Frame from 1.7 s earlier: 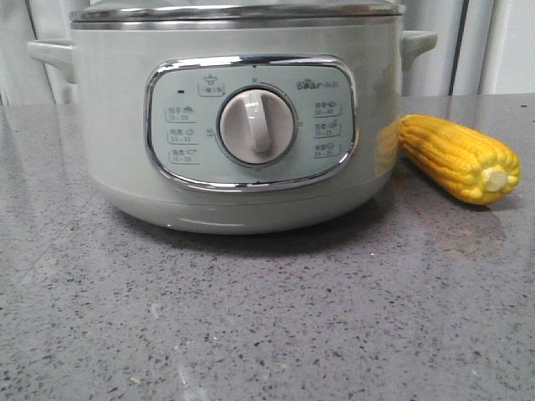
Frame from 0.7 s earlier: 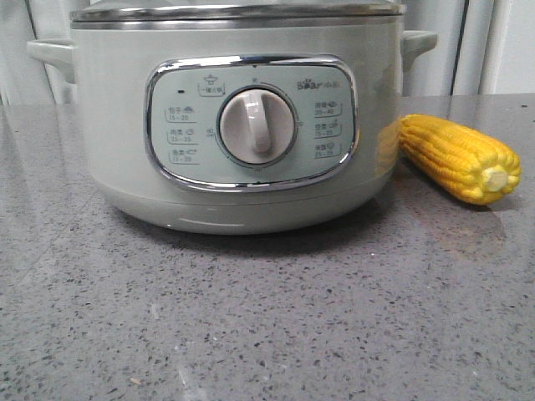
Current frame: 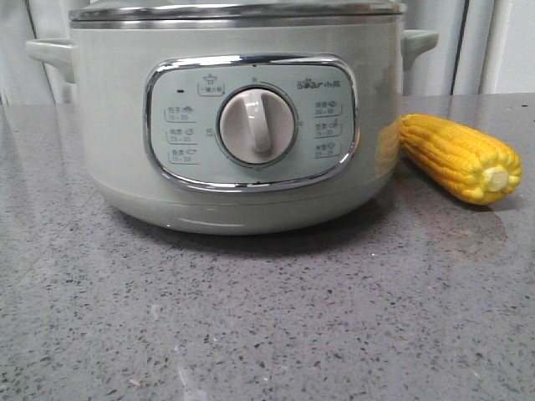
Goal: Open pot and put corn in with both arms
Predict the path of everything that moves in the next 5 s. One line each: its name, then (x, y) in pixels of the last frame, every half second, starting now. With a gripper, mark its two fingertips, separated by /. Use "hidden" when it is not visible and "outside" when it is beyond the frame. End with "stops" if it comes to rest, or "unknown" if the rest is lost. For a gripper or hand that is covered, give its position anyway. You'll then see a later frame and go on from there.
right gripper: outside outside outside outside outside outside outside outside outside (499, 89)/(533, 84) (442, 175)/(520, 160)

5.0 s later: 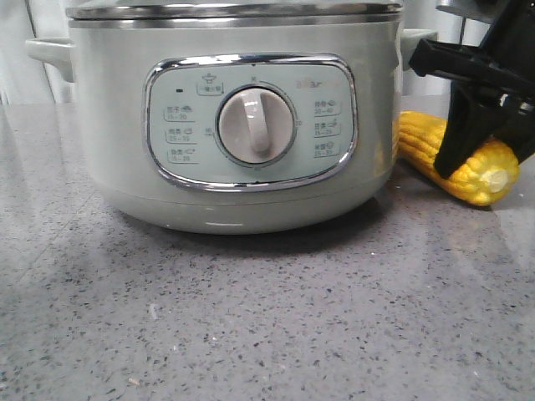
glass pot lid with metal rim: (235, 7) hidden hidden hidden (8, 141) (21, 183) (25, 191) (26, 195) stops
yellow corn cob: (456, 156) (491, 75) (518, 10) hidden hidden (293, 4) (270, 9) hidden hidden hidden hidden
right gripper: (442, 175)/(520, 160) outside outside outside outside outside (254, 10)/(335, 13) (255, 11)/(321, 16) outside outside outside

